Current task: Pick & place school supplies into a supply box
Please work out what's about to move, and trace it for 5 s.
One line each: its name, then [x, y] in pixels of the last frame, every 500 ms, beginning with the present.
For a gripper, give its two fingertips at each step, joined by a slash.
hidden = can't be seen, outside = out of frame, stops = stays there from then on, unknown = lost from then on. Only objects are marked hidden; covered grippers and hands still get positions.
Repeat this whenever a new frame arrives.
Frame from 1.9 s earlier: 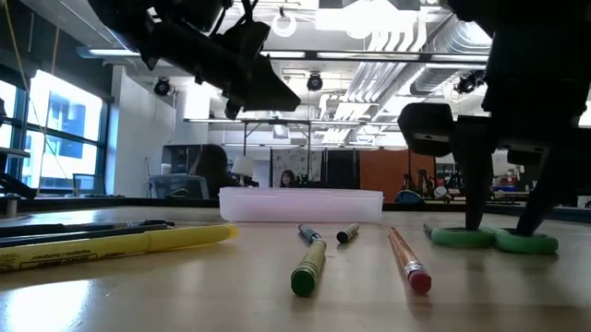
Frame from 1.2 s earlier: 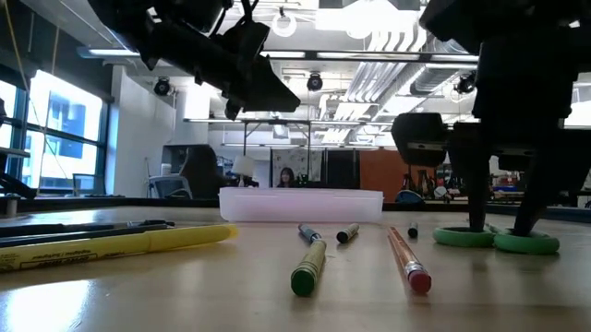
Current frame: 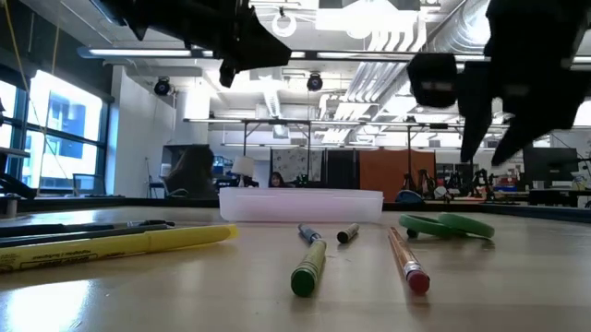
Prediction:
green-handled scissors: [446, 226] [432, 204] [418, 181] [367, 170] [292, 166] [281, 180] [294, 211] stops
dark crayon: [412, 231] [415, 231] [417, 231] [425, 231] [437, 231] stops
robot's left gripper: [289, 61]/[292, 52] [289, 61]/[292, 52] [287, 66]/[290, 57] [289, 62]/[292, 53] [291, 55]/[294, 46] [290, 57]/[293, 48] [290, 51]/[292, 40] [272, 31]/[273, 19] [269, 43]/[270, 32] stops
robot's right gripper: [490, 168]/[470, 164] [457, 241]/[438, 231] [448, 230]/[446, 230] [336, 111]/[335, 111] [260, 154]/[260, 153] [262, 171]/[262, 171] [270, 164]/[271, 157] [336, 66]/[324, 69] [423, 120]/[401, 122] [456, 179]/[431, 173] [447, 218]/[423, 212]

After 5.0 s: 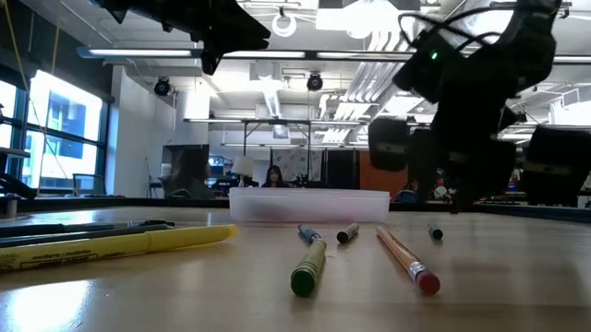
dark crayon: [434, 231] [423, 231] [410, 159] [347, 111] hidden hidden hidden hidden hidden hidden hidden
robot's left gripper: [269, 45]/[271, 34] [269, 45]/[270, 34] [269, 46]/[270, 35] [269, 47]/[271, 36] [267, 52]/[269, 41] [261, 49]/[262, 37] [199, 67]/[202, 53] [131, 146]/[135, 135] [135, 212]/[141, 206] [125, 231]/[131, 227] [146, 203]/[151, 200]
robot's right gripper: [448, 212]/[424, 206] [442, 263]/[427, 260] [404, 150]/[402, 150] [291, 100]/[291, 100] [286, 154]/[286, 154] [290, 162]/[290, 162] [293, 166]/[293, 162] stops

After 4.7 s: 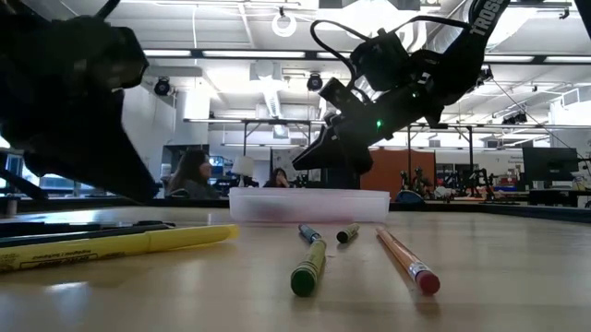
orange pencil with red eraser: [407, 259] [407, 259] [407, 259] [407, 259] [407, 259] [407, 259] [407, 259] [407, 259] [407, 259] [406, 259] [380, 260]
pink-handled scissors: [85, 228] [89, 227] [92, 227] [109, 226] [137, 219] [174, 209] [217, 203] [260, 196] [286, 192] stops
robot's left gripper: [150, 200]/[156, 195] [135, 217]/[139, 215] [137, 254]/[143, 258] [156, 247]/[163, 252] [176, 250]/[179, 251] [253, 176]/[256, 175] [313, 174]/[318, 173] [321, 178]/[331, 173] [309, 64]/[316, 56] [297, 40]/[303, 31] [296, 41]/[302, 32]
robot's right gripper: [294, 167]/[294, 164] [294, 167]/[294, 164] [294, 167]/[294, 164] [293, 166]/[293, 163] [292, 165]/[292, 162] [314, 104]/[314, 102] [367, 86]/[366, 86] [370, 100]/[368, 100] [410, 129]/[391, 131] [408, 180]/[383, 175] [406, 259]/[379, 253]

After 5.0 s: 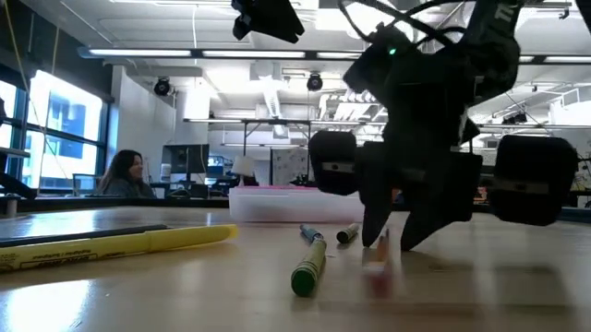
orange pencil with red eraser: [380, 260] [356, 259] [332, 216] [310, 114] [311, 170] hidden hidden hidden hidden hidden hidden
green Crayola crayon: [309, 267] [283, 264] [252, 261] [211, 256] [194, 255] [197, 255] [203, 255] stops
robot's left gripper: [296, 41]/[302, 32] [293, 45]/[299, 36] [293, 35]/[298, 23] [285, 11]/outside [284, 11]/outside [276, 15]/outside outside [67, 105]/[66, 88] [50, 217]/[46, 203] [48, 263]/[38, 263] [77, 265]/[62, 279]
robot's right gripper: [406, 259]/[379, 253] [408, 302]/[404, 301] [376, 198]/[375, 198] [316, 108]/[316, 108] [313, 183]/[313, 183] [308, 177]/[305, 174] [311, 180]/[308, 178] [312, 177]/[307, 176] [310, 175]/[306, 174] [307, 172]/[304, 171] [307, 172]/[304, 171]

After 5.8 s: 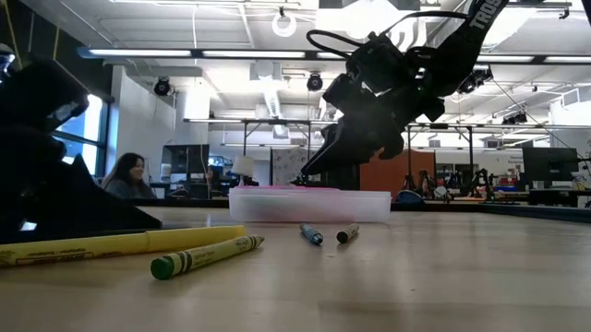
green Crayola crayon: [206, 255] [206, 255] [206, 255] [206, 255] [206, 255] [206, 255] [206, 255] [208, 256] [289, 281] [386, 294] [487, 305]
dark grey pen: [74, 233] [161, 194] [248, 155] [283, 183] [294, 212] stops
black pen: [74, 237] [74, 237] [74, 237] [74, 237] [74, 237] [74, 237] [74, 237] [139, 236] [140, 240] [147, 238] [155, 236]
yellow highlighter: [117, 244] [117, 244] [117, 244] [117, 244] [117, 244] [117, 244] [117, 244] [126, 243] [132, 253] stops
robot's left gripper: [142, 264]/[145, 269] [185, 212]/[191, 213] [307, 145]/[312, 144] [326, 189]/[333, 191] [327, 147]/[339, 147] [278, 69]/[284, 59] [190, 114]/[193, 101] [172, 247]/[183, 254] [181, 208]/[191, 214] [182, 233]/[187, 236] [185, 262]/[193, 273]
robot's right gripper: [307, 172]/[304, 171] [330, 169]/[322, 169] [380, 139]/[362, 142] [441, 165]/[417, 170] [441, 166]/[417, 170] [420, 179]/[400, 180] [405, 180]/[388, 179] [403, 178]/[386, 178] [392, 169]/[375, 168] [391, 168]/[374, 167] [439, 93]/[407, 98]

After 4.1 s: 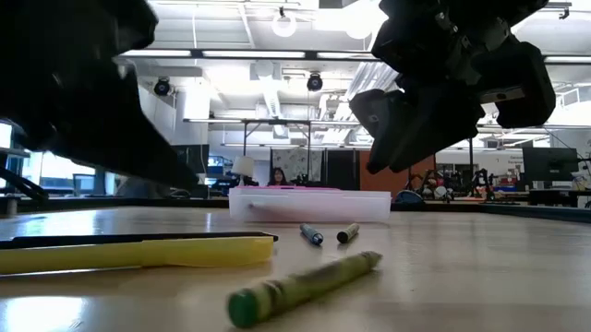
green Crayola crayon: [305, 286] [406, 297] [507, 307] [581, 310] [587, 309] [587, 281] [583, 255] [560, 261] [545, 264] [548, 265] [549, 267]
pink-handled scissors: [286, 192] [286, 192] [286, 192] [286, 192] [286, 192] [286, 192] [286, 192] [285, 195] [282, 207] stops
black pen: [140, 241] [149, 238] [157, 235] [180, 228] [211, 224] [263, 182] [306, 147] [291, 177] hidden hidden hidden
blue-green crayon: [312, 234] [312, 234] [312, 234] [312, 234] [312, 234] [431, 272] [551, 309] [548, 307] [506, 302] [500, 302] [495, 302]
robot's left gripper: [186, 186]/[196, 187] [182, 247]/[189, 254] [190, 264]/[197, 277] [209, 243]/[218, 247] [216, 258]/[220, 260] [297, 199]/[302, 200] [321, 147]/[325, 148] [307, 180]/[312, 181] [307, 151]/[318, 151] [295, 59]/[306, 52] [296, 53]/[306, 44]
robot's right gripper: [392, 169]/[375, 168] [391, 168]/[374, 167] [476, 58]/[435, 65] [450, 75]/[413, 78] [465, 75]/[426, 80] [527, 55]/[474, 65] outside/[584, 93] outside/[534, 116] outside/[558, 77] [582, 182]/[526, 174] [546, 275]/[498, 267]

